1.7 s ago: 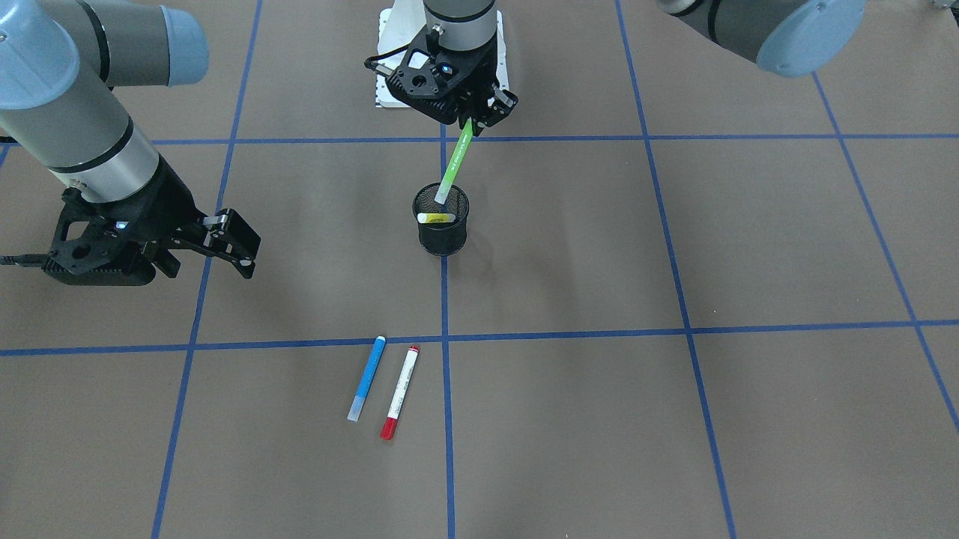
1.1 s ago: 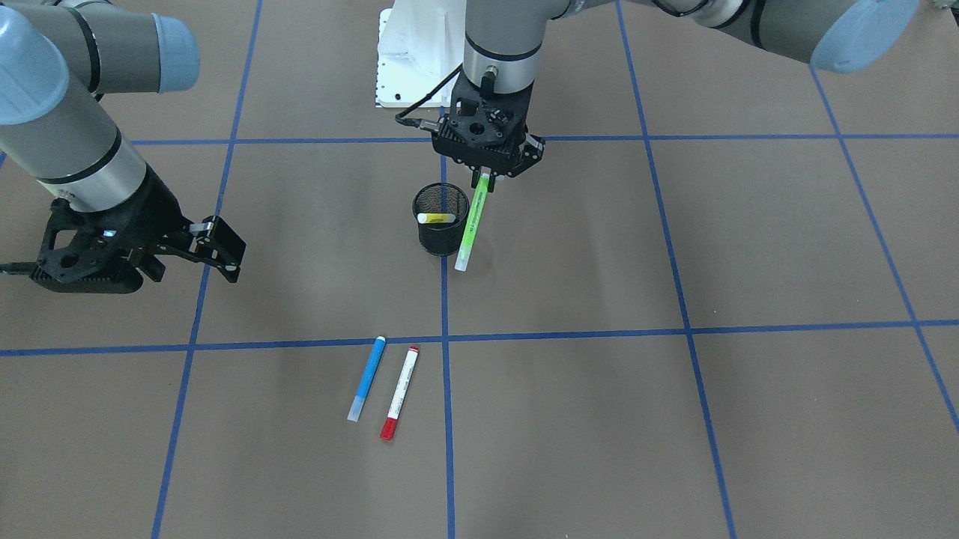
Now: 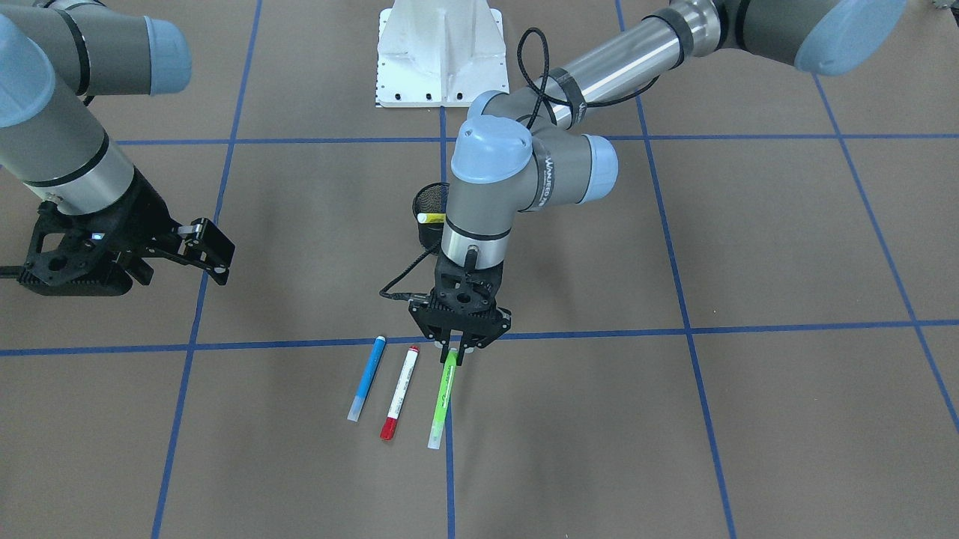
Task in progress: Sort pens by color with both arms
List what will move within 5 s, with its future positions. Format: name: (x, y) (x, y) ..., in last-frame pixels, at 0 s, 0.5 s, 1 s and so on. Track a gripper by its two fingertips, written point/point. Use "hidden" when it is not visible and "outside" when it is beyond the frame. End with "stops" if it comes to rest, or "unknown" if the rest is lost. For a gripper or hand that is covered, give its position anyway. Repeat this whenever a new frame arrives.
robot's left gripper: (460, 372)/(448, 370) (464, 389)/(453, 385) (463, 388)/(450, 384) (472, 385)/(428, 370) (481, 351)/(421, 332) (568, 282)/(505, 267) (642, 248)/(580, 229) (716, 239)/(653, 216) (793, 235)/(729, 210) (824, 235)/(760, 210) (825, 235)/(761, 211)
robot's right gripper: (225, 279)/(155, 279) (226, 279)/(156, 280) (226, 279)/(157, 280) (228, 279)/(158, 280) (239, 274)/(169, 276) (275, 256)/(204, 261) (326, 242)/(255, 251) (373, 236)/(307, 234) (415, 221)/(354, 208) (441, 219)/(386, 205) (456, 231)/(420, 223)

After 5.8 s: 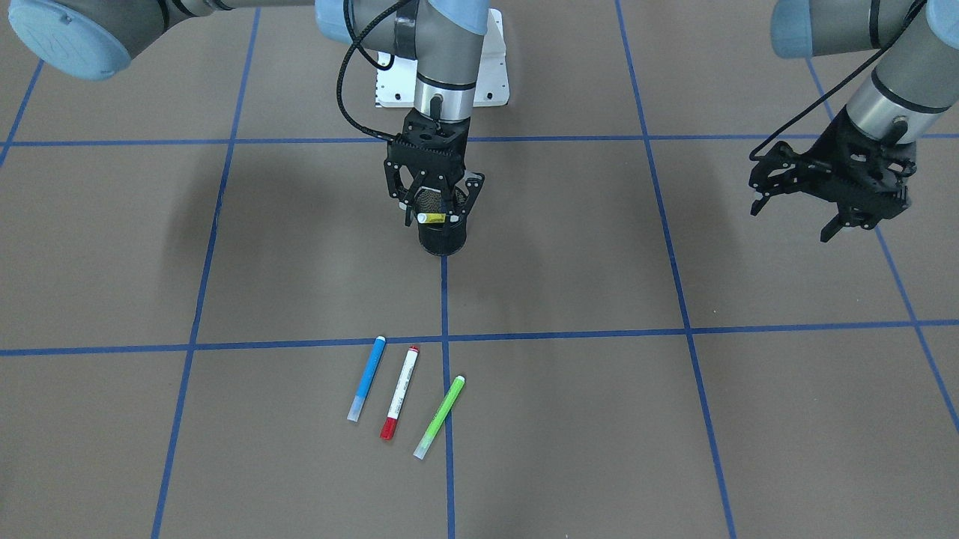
yellow marker: (436, 219) (436, 218) (436, 217) (434, 211) (430, 204) (424, 196) (414, 190) (406, 197) (398, 203) (393, 217) (391, 241)
robot's right gripper: (444, 233)/(410, 225) (439, 230)/(410, 223) (430, 225)/(406, 219) (424, 221)/(412, 219) (425, 217)/(414, 215) (419, 203)/(408, 201) (406, 200)/(394, 199) (392, 210)/(379, 208) (387, 214)/(374, 212) (376, 223)/(363, 221) (377, 251)/(363, 250)

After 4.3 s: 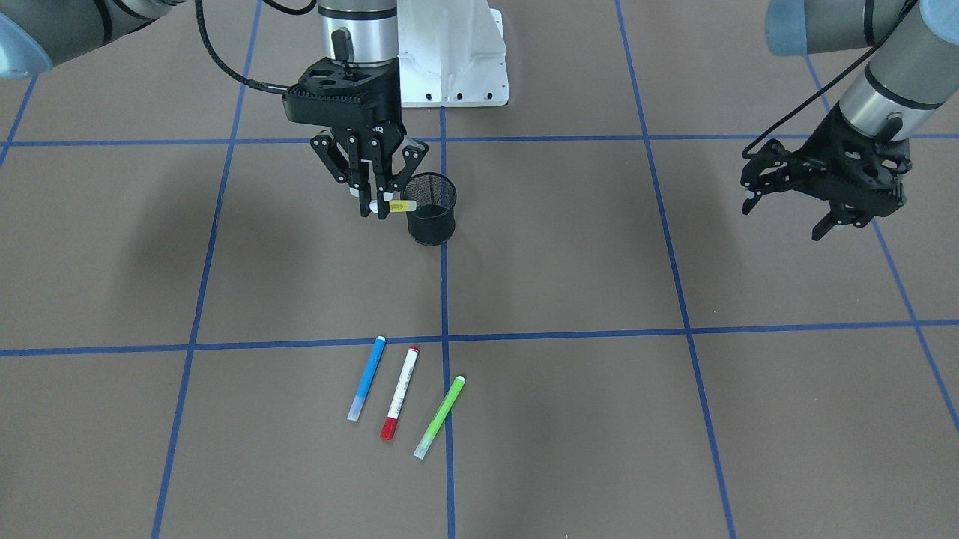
yellow marker: (394, 207) (392, 230) (399, 266) (413, 312) (427, 359) (434, 386) (431, 390) (435, 398) (446, 412) (456, 424) (456, 427)
robot's right gripper: (381, 219)/(368, 217) (377, 232)/(364, 231) (381, 282)/(367, 279) (396, 352)/(383, 349) (417, 393)/(404, 388) (420, 398)/(406, 393) (421, 401)/(407, 397) (424, 410)/(410, 406) (431, 433)/(416, 429) (460, 428)/(446, 423) (453, 429)/(439, 424)

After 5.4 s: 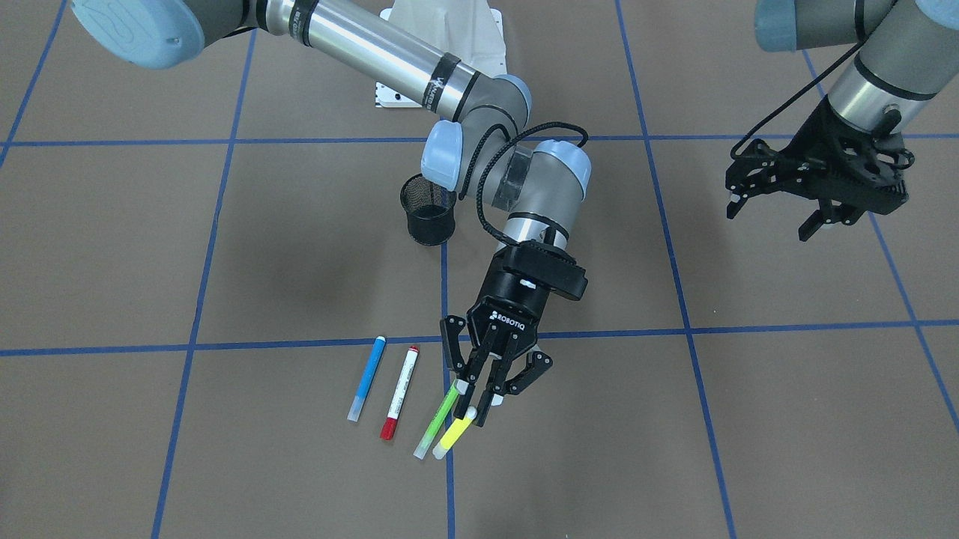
yellow marker: (456, 430) (477, 432) (501, 418) (516, 403) stops
robot's left gripper: (799, 236)/(732, 215) (800, 235)/(733, 215) (800, 235)/(733, 215) (800, 236)/(732, 215) (801, 235)/(734, 214) (845, 228)/(773, 211) (954, 214)/(870, 198) outside outside outside outside
robot's right gripper: (471, 426)/(457, 421) (491, 423)/(475, 417) (533, 420)/(469, 396) (556, 410)/(479, 385) (573, 402)/(489, 386) (453, 408)/(373, 398) (247, 357)/(162, 362) (46, 302)/outside outside outside outside

